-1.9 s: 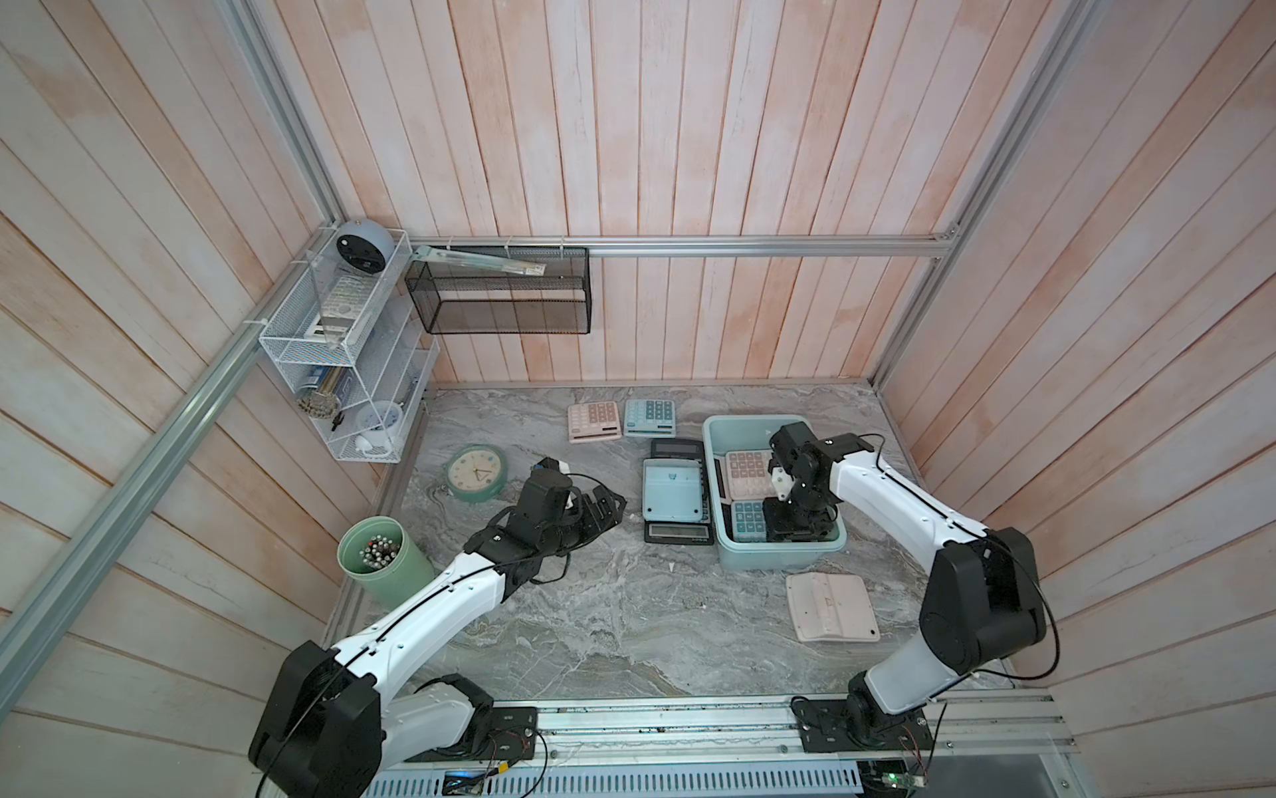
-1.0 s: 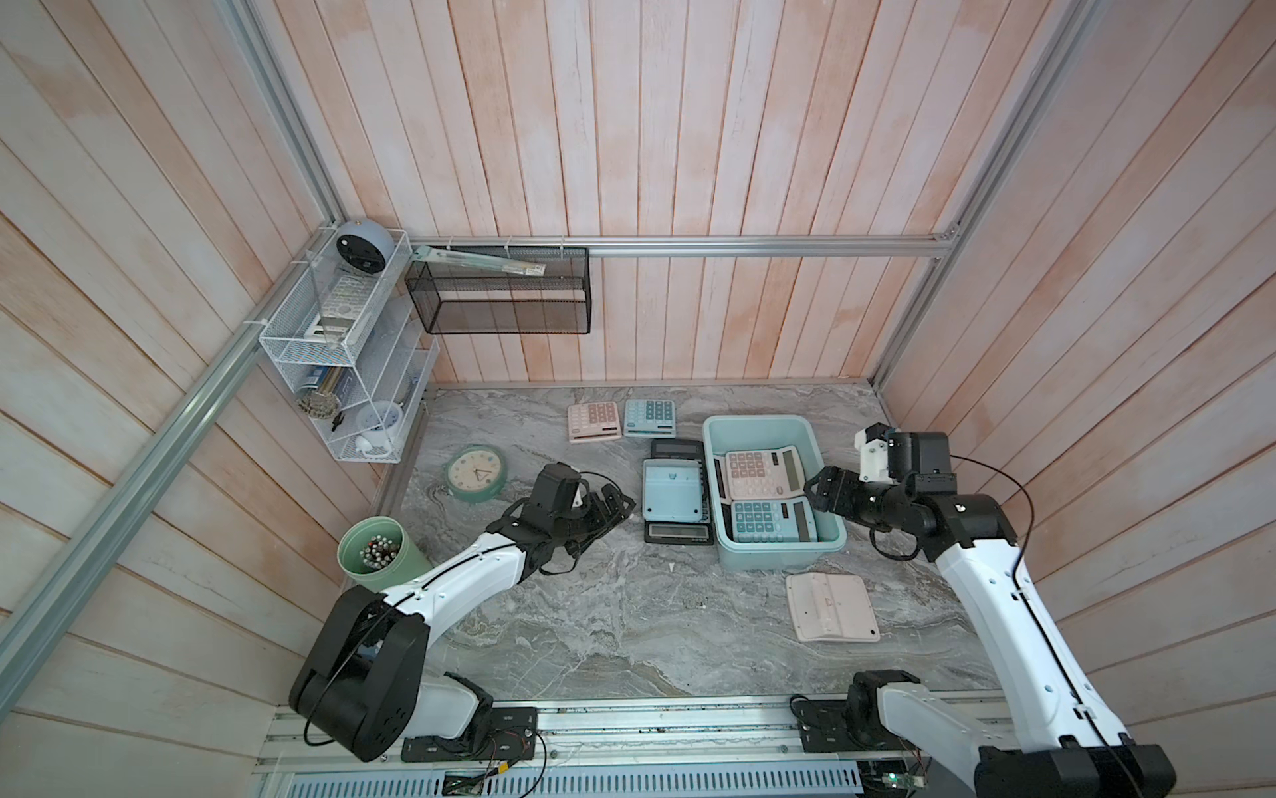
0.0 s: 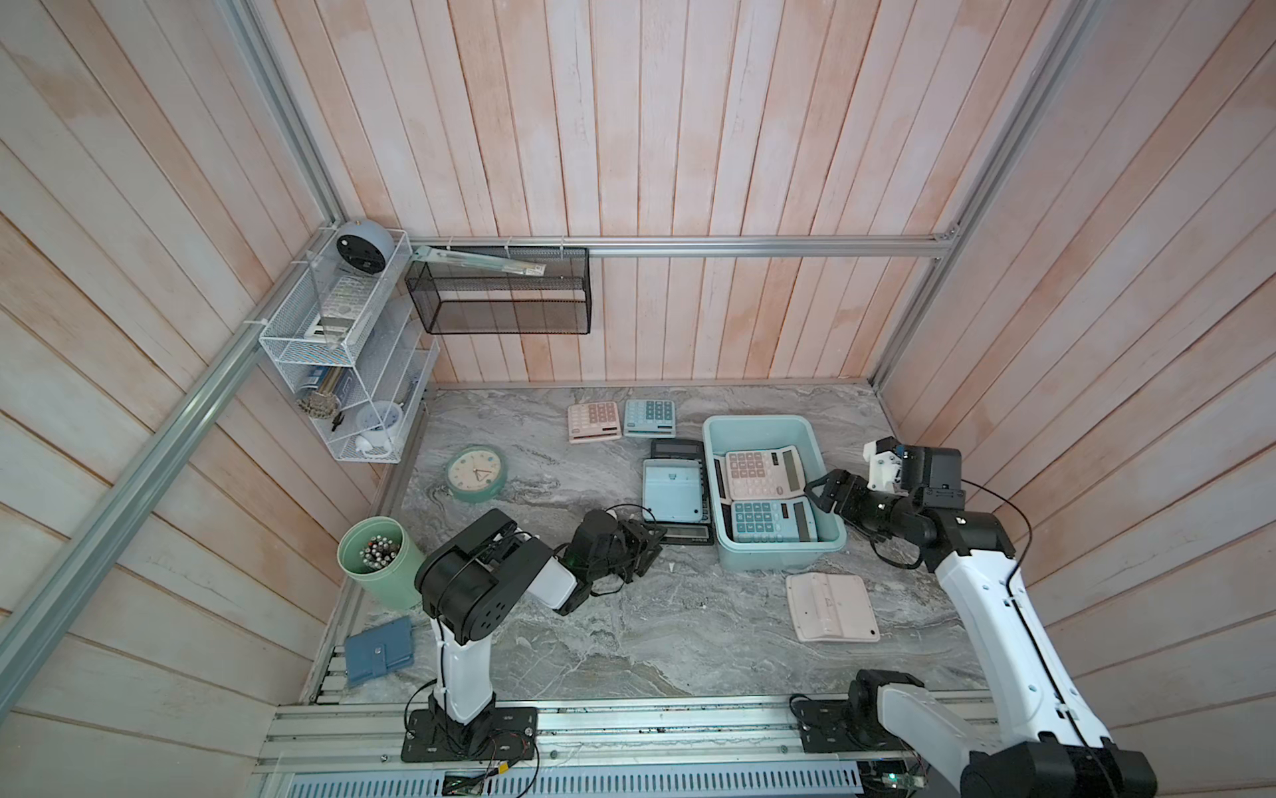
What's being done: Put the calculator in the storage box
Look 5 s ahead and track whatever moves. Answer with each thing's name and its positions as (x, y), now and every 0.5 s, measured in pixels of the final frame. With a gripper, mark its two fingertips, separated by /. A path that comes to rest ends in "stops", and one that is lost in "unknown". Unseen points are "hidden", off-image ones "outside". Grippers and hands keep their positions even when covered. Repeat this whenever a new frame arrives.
black and silver calculator: (676, 507) (670, 515) (616, 529) (570, 524) (564, 513) (612, 519) (657, 537) (672, 545) (676, 544) (685, 535) (723, 508)
black calculator: (676, 469) (674, 471) (628, 479) (612, 487) stops
light blue calculator: (674, 491) (668, 495) (622, 507) (646, 531) (656, 541) (656, 541) hidden hidden hidden hidden hidden
robot's left gripper: (660, 546)/(665, 531) (645, 537)/(645, 536) (589, 541)/(589, 541) (545, 540)/(546, 539) (521, 518)/(522, 518) (576, 523)/(577, 523) (612, 532)/(613, 532) (621, 541)/(622, 540) (626, 538)/(626, 538) (620, 537)/(631, 531) (587, 529)/(622, 511)
robot's right gripper: (807, 485)/(837, 504) (805, 485)/(834, 503) (800, 484)/(827, 502) (794, 480)/(817, 498) (780, 480)/(800, 496) (735, 492)/(751, 498) (710, 513)/(720, 516) (708, 512)/(713, 514) (706, 520)/(711, 522) (705, 524)/(705, 525) (775, 473)/(777, 475)

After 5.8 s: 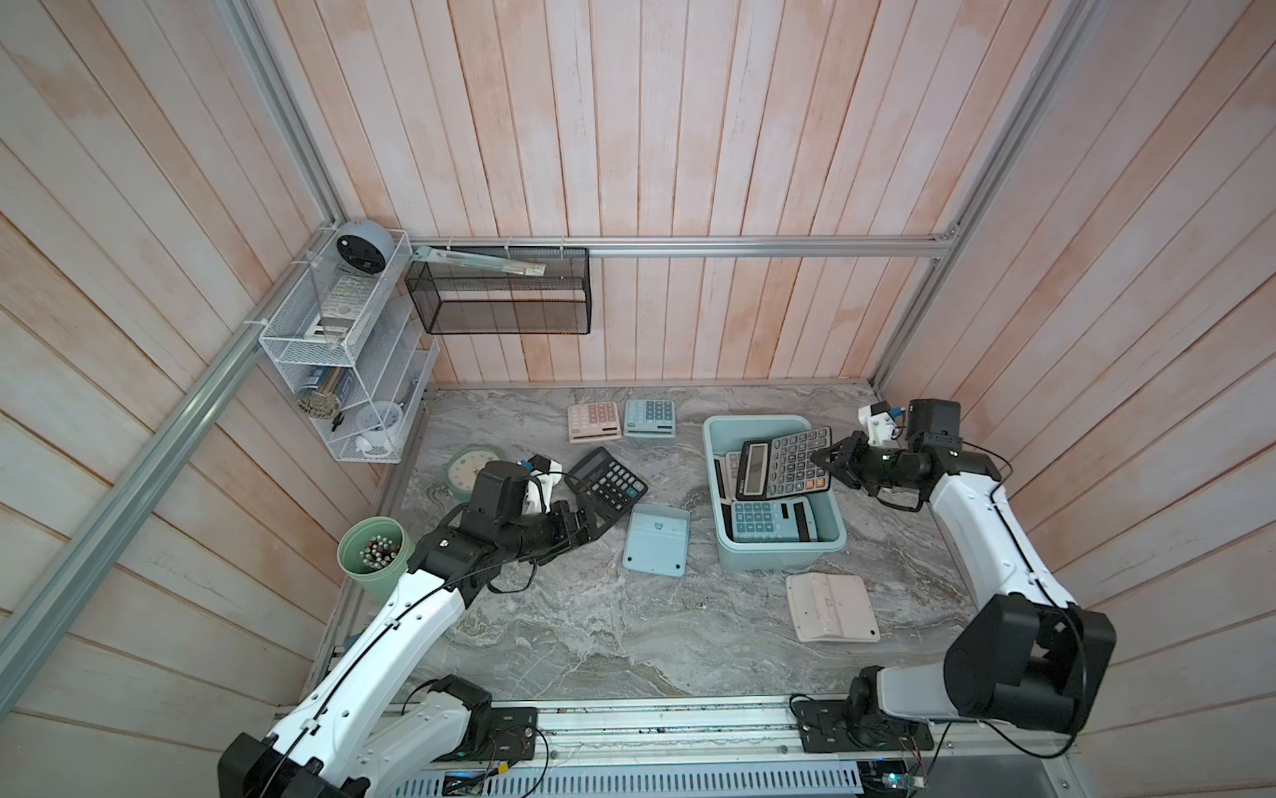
black and silver calculator: (784, 465) (769, 467) (757, 463) stops
robot's left gripper: (579, 536)/(617, 518) (581, 536)/(619, 517) (582, 535)/(620, 516) (583, 534)/(620, 515) (584, 538)/(620, 516) (574, 542)/(612, 518) (572, 550)/(611, 526) (543, 488)/(587, 469) (560, 475)/(597, 466) (572, 483)/(596, 477) (585, 474)/(588, 473)
robot's right gripper: (814, 453)/(818, 457) (795, 455)/(799, 459) (779, 448)/(783, 451) (780, 443)/(791, 448) (789, 437)/(808, 443) (765, 466)/(783, 470) (757, 463)/(776, 468) (762, 466)/(783, 470) (766, 475)/(786, 480) stops

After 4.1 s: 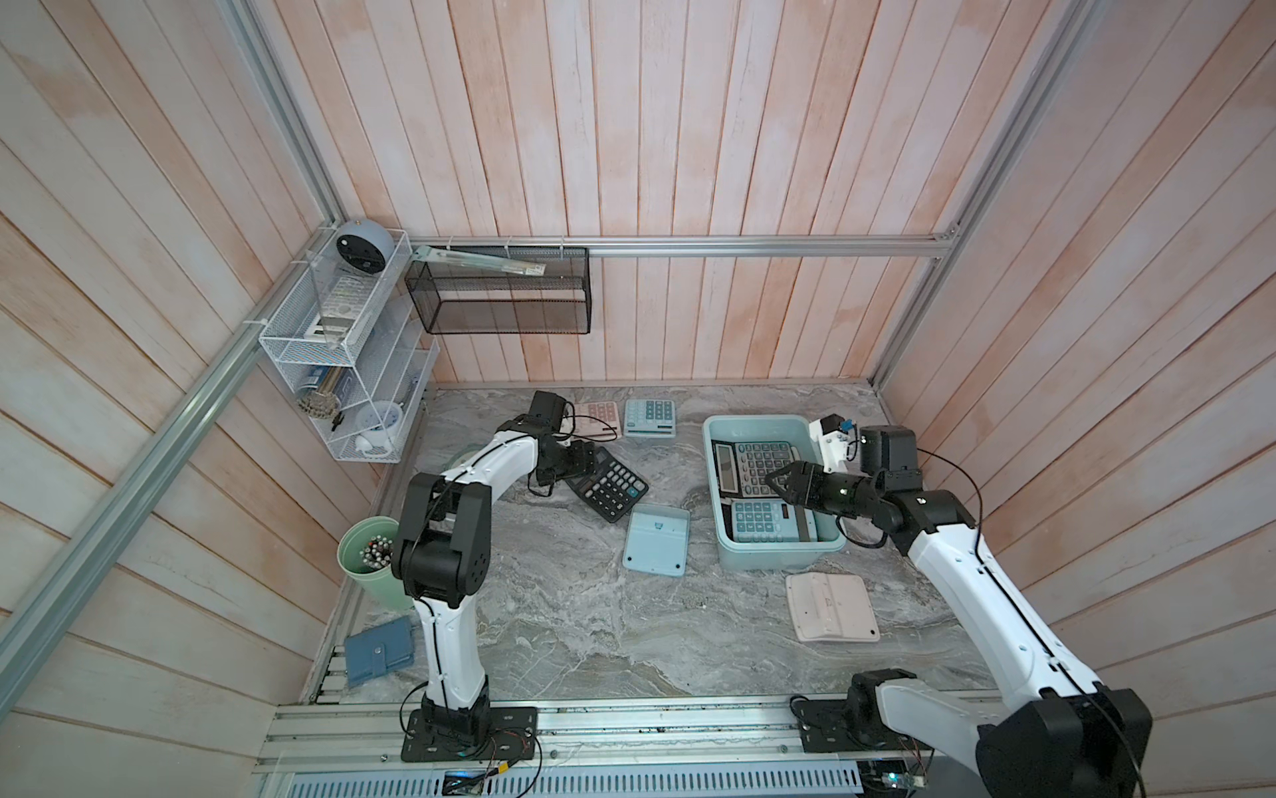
black calculator: (606, 485) (610, 485) (604, 478) (624, 474) (661, 472) (689, 468) (703, 473) (719, 476) (766, 485) (776, 496) (775, 507)
robot's left gripper: (565, 475)/(599, 467) (575, 482)/(593, 478) (583, 475)/(585, 474) (573, 467)/(573, 467) (619, 485)/(619, 484) (657, 485)/(657, 485) (669, 492)/(669, 492) (665, 503)/(682, 489) (633, 514)/(667, 493) stops
robot's right gripper: (766, 477)/(786, 482) (767, 479)/(785, 484) (767, 481)/(785, 486) (762, 478)/(778, 484) (753, 472)/(767, 481) (746, 470)/(754, 481) (741, 467)/(744, 475) (744, 475)/(746, 477) (805, 469)/(809, 471) (794, 500)/(799, 502) (779, 508)/(784, 510)

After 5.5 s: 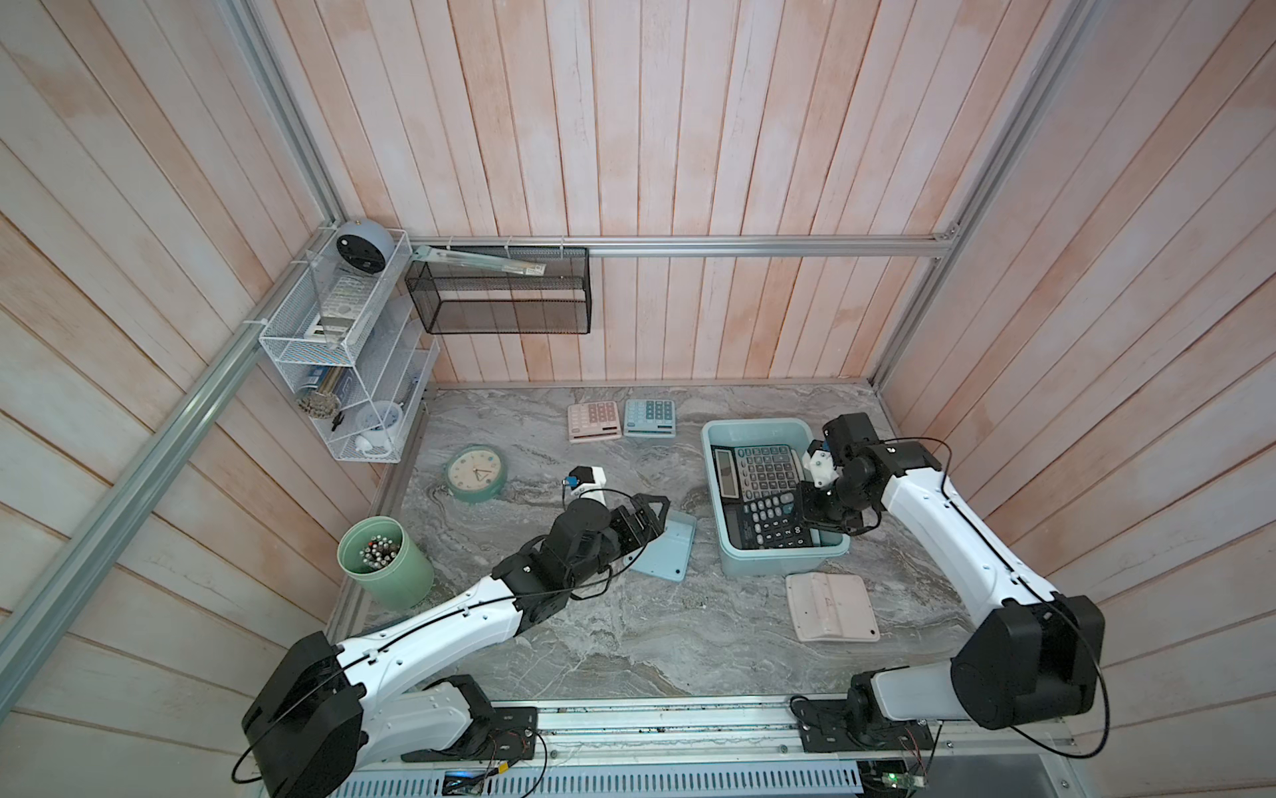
robot's left gripper: (631, 522)/(667, 501) (600, 523)/(638, 501) (591, 546)/(630, 525) (575, 541)/(613, 518) (562, 548)/(599, 523) (566, 548)/(603, 523) (580, 540)/(610, 515) (608, 536)/(626, 516) (619, 548)/(630, 531) stops
robot's right gripper: (790, 518)/(808, 521) (787, 509)/(813, 512) (734, 511)/(757, 507) (676, 524)/(700, 518) (645, 521)/(685, 510) (662, 546)/(704, 536) (645, 535)/(683, 533) (644, 523)/(678, 529) (640, 519)/(669, 527) (634, 514)/(660, 524) (633, 512)/(658, 523)

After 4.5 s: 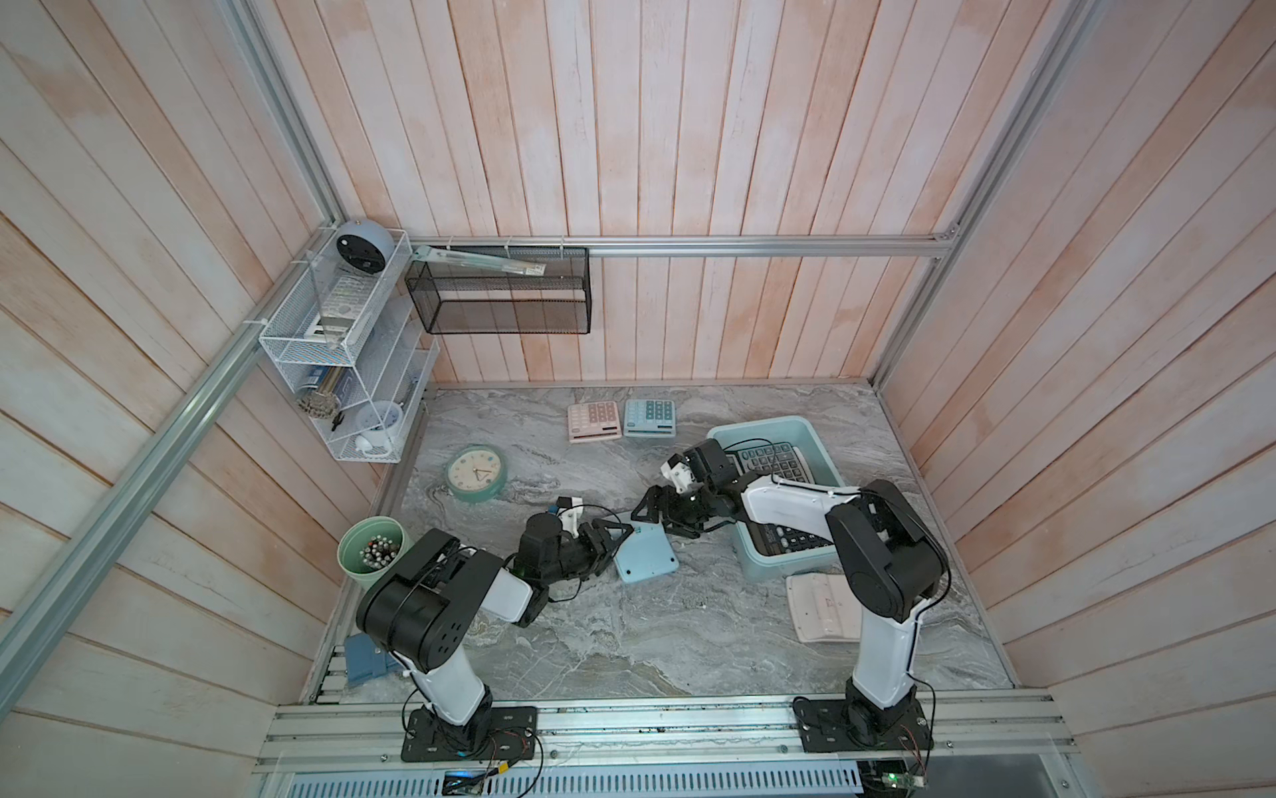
light blue calculator: (642, 551) (640, 551) (640, 535) (640, 519) (640, 503) (650, 505) (660, 507) (667, 509) (669, 510) (672, 511) (734, 486)
robot's left gripper: (624, 543)/(632, 530) (624, 542)/(627, 538) (613, 534)/(618, 531) (613, 528)/(622, 528) (632, 520)/(641, 523) (657, 514)/(662, 517) (675, 519)/(678, 523) (674, 518)/(678, 521) (675, 519)/(678, 522) (668, 510)/(688, 526) (650, 500)/(678, 517)
robot's right gripper: (634, 514)/(660, 524) (633, 512)/(658, 523) (642, 499)/(674, 510) (671, 471)/(707, 482) (705, 456)/(744, 467) (708, 460)/(742, 463) (689, 477)/(712, 476) (684, 483)/(695, 483) (684, 486)/(690, 486) (694, 486)/(699, 486) (771, 445)/(776, 447)

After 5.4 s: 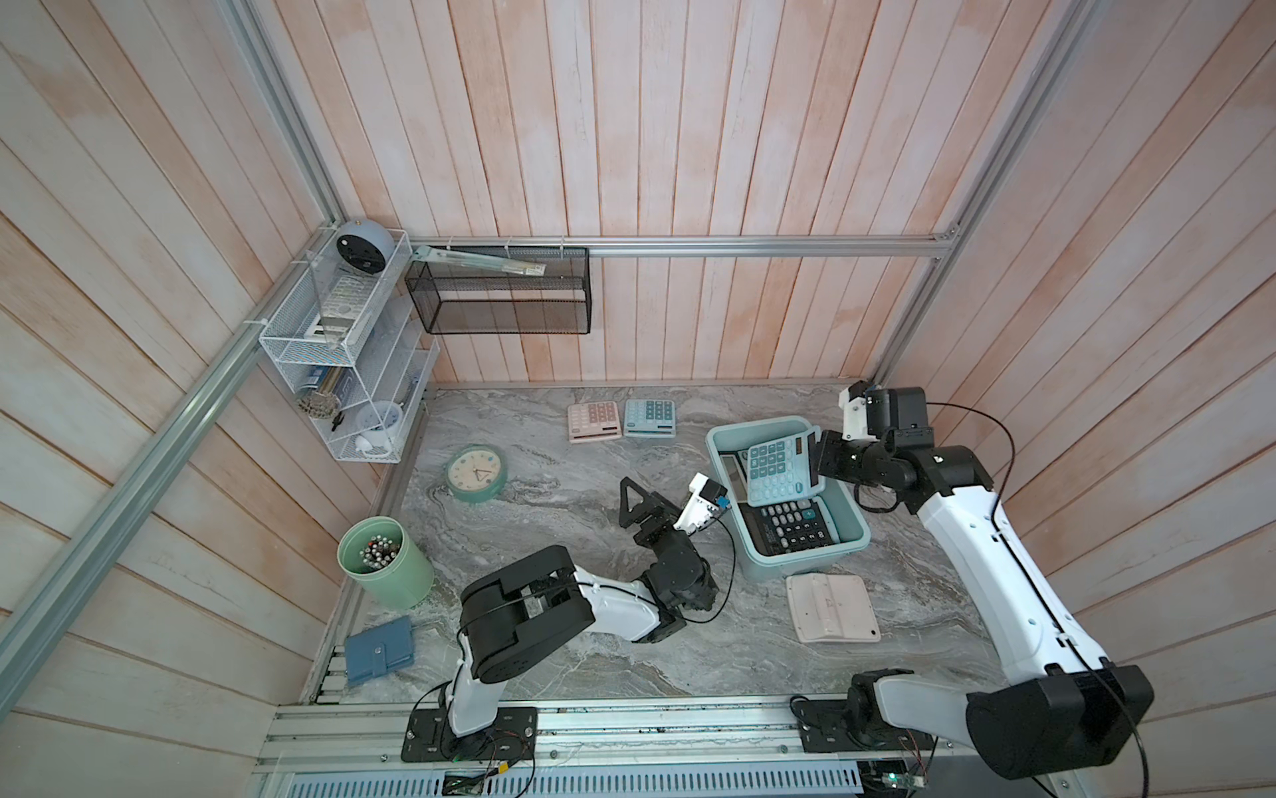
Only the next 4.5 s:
black and silver calculator: (768, 471) (768, 471) (768, 471) (768, 471) (768, 471) (768, 471) (762, 469) (750, 463) stops
black calculator: (790, 523) (790, 523) (790, 523) (790, 523) (790, 523) (790, 523) (779, 520) (754, 513) (746, 511) (743, 510)
light blue calculator: (784, 467) (782, 457) (777, 460) (773, 462) (772, 463) (772, 463) (767, 460) (756, 454) stops
teal storage box: (786, 497) (786, 497) (786, 497) (786, 497) (786, 497) (786, 497) (778, 494) (760, 487) stops
robot's left gripper: (625, 480)/(653, 495) (606, 451)/(634, 464) (600, 425)/(629, 438) (589, 361)/(623, 372) (512, 347)/(557, 350) (485, 407)/(547, 381) (500, 446)/(565, 418) (565, 453)/(624, 454) (616, 495)/(667, 501) (639, 493)/(687, 496)
robot's right gripper: (812, 450)/(818, 451) (806, 434)/(812, 434) (799, 430)/(805, 431) (796, 421)/(823, 426) (826, 462)/(859, 478) (837, 484)/(867, 504) (819, 484)/(843, 504) (781, 489)/(804, 505) (788, 479)/(813, 495) (770, 464)/(793, 481)

